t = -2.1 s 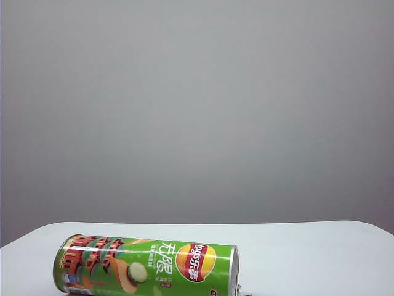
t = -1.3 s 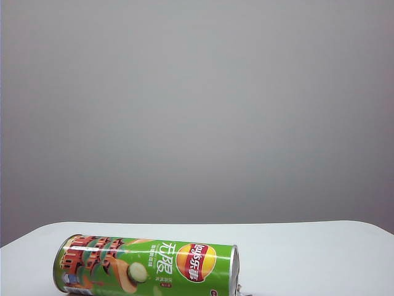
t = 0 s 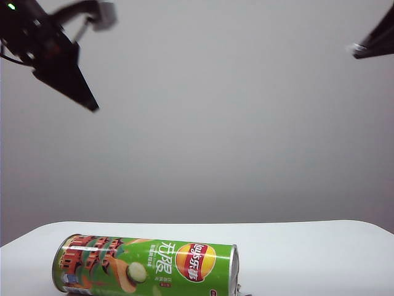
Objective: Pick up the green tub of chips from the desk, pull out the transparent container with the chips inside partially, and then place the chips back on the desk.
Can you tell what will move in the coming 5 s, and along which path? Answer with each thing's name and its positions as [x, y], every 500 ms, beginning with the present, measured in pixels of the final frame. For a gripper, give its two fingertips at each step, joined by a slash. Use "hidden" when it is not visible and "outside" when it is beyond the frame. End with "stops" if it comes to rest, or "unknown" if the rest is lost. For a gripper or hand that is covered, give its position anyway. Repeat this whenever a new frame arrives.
green tub of chips: [147, 269] [147, 269] [147, 269] [147, 269] [147, 268] [147, 269] [146, 270] [148, 266] [153, 209] [172, 103] [187, 94]
robot's left gripper: [94, 107]/[95, 107] [125, 161]/[112, 176] [138, 205]/[113, 230] [150, 250]/[124, 283] [152, 247]/[133, 283] [149, 269]/outside [145, 270]/outside [142, 268]/[128, 292] [148, 217]/[136, 238] [166, 113]/[161, 126] [178, 110]/[175, 123]
robot's right gripper: [354, 52]/[355, 54] [384, 128]/[385, 129] [359, 117]/[360, 118] [351, 111]/[352, 112] [353, 113]/[354, 114] [352, 112]/[352, 113] [351, 111]/[351, 112] [347, 107]/[348, 108] [339, 96]/[340, 97] [295, 46]/[303, 76] [280, 13]/[283, 47]

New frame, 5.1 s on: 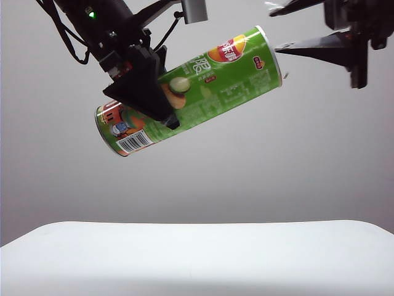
green tub of chips: [190, 92] [189, 93] [189, 95] [195, 99] [200, 103] [197, 104] [182, 111] [158, 124] [147, 169] [142, 244] [125, 264]
transparent container with chips: hidden hidden hidden hidden hidden hidden [217, 102] [212, 110] [205, 156] [203, 236] [198, 263]
robot's left gripper: [179, 109]/[176, 123] [179, 110]/[176, 123] [177, 114]/[174, 127] [182, 120]/[180, 134] [189, 120]/[187, 133] [187, 120]/[185, 134] [169, 125]/[166, 138] [153, 135]/[149, 146] [138, 184]/[135, 195] [136, 253]/[133, 268] [117, 281]/outside
robot's right gripper: [274, 14]/[278, 48] [276, 50]/[281, 73] [276, 50]/[281, 73] [268, 48]/[274, 72] [267, 56]/[271, 71] [270, 63]/[271, 66] [294, 60]/[295, 63] [295, 22]/[308, 79] [315, 40]/[341, 67] [340, 67]/[370, 89] [339, 66]/[369, 90]

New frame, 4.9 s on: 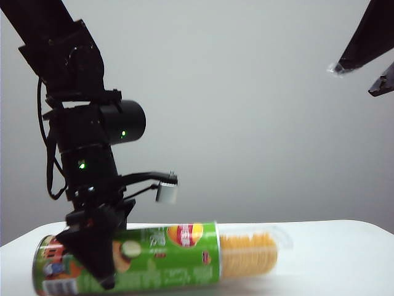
green tub of chips: [127, 259] [124, 269] stops
transparent container with chips: [198, 258] [198, 271] [202, 272] stops
robot's left gripper: [124, 262]/[113, 282] [120, 283]/outside [119, 232]/[107, 258] [72, 126]/[66, 136] [27, 5]/[46, 7] outside outside outside outside outside outside
robot's right gripper: [340, 67]/[371, 91] [339, 65]/[369, 90] [335, 60]/[363, 88] [352, 73]/[380, 105] [351, 19]/[358, 25] outside outside outside outside outside outside

